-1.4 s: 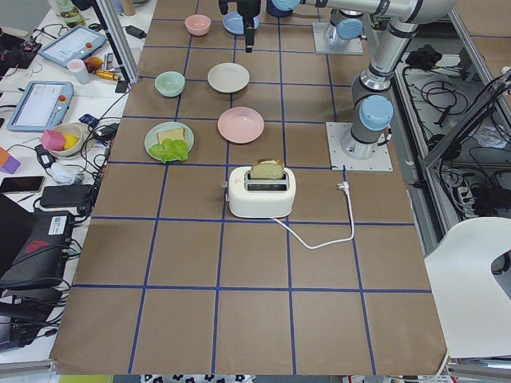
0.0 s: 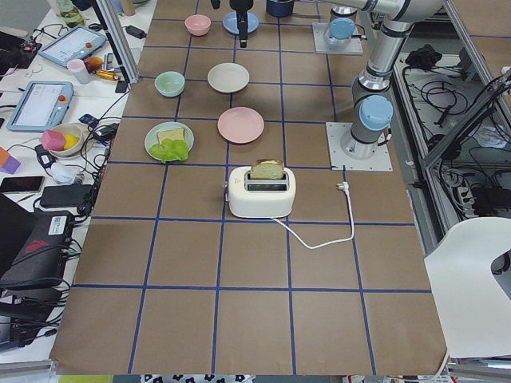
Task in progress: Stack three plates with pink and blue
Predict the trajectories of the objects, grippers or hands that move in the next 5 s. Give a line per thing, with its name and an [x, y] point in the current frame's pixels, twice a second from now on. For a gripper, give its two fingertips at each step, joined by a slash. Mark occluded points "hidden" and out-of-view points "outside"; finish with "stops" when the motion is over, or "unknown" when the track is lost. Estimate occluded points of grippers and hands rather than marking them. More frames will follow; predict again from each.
pink plate: [240, 124] [240, 124] [240, 124] [240, 124] [240, 124] [238, 118] [232, 95] [228, 79] [229, 76] stops
right gripper: [244, 47]/[244, 44] [240, 61]/[240, 58] [236, 76]/[236, 72] [238, 89]/[238, 85] [240, 102]/[240, 98] [239, 104]/[239, 101] [232, 79]/[232, 77] [227, 62]/[227, 60] [228, 60]/[228, 58] [229, 58]/[229, 55] [229, 54]/[229, 51]

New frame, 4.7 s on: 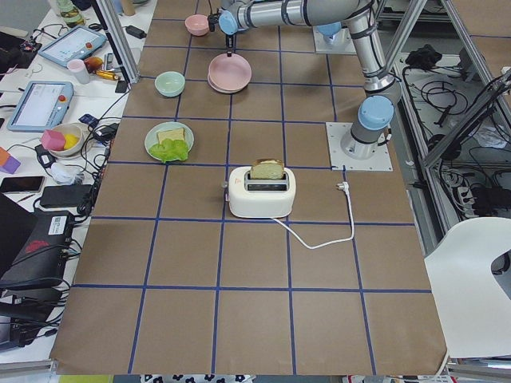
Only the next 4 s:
blue plate: [240, 22] [237, 17] [232, 20] [228, 31] [226, 50] [225, 68] [226, 70] [228, 73] [228, 74]
right gripper: [229, 57]/[229, 54] [229, 52]/[229, 49] [231, 45]/[231, 42] [232, 41]/[232, 38] [232, 39]/[232, 36] stops
left gripper: [242, 15]/[242, 13] [240, 9]/[240, 6] [235, 10]/[235, 8] [233, 20]/[233, 18] [233, 37]/[233, 35] [233, 55]/[233, 53] [233, 51]/[233, 48] [233, 47]/[233, 44] [232, 45]/[232, 41]

